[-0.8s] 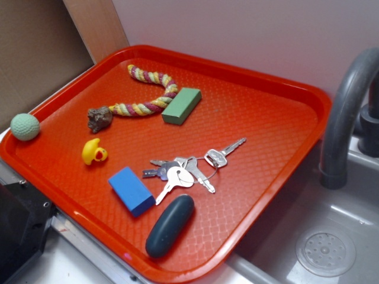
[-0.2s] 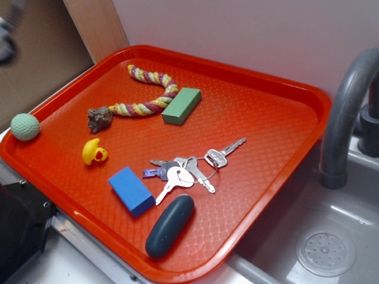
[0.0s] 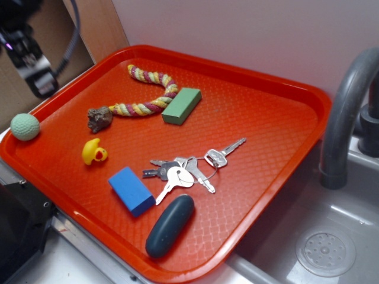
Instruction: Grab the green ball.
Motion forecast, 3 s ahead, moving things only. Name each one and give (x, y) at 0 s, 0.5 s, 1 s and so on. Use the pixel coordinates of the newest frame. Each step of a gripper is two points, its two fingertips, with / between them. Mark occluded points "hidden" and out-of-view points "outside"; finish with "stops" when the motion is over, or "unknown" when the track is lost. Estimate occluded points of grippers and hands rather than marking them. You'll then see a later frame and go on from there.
green dimpled ball: (25, 127) (25, 127) (30, 128) (51, 125) (61, 123) (61, 125) (54, 109)
robot's right gripper: (31, 55)/(52, 79) (62, 103)/(73, 131) (31, 109)/(41, 135) (20, 96)/(30, 122) (54, 114)/(62, 136) (62, 121)/(69, 136) (53, 116)/(60, 129)

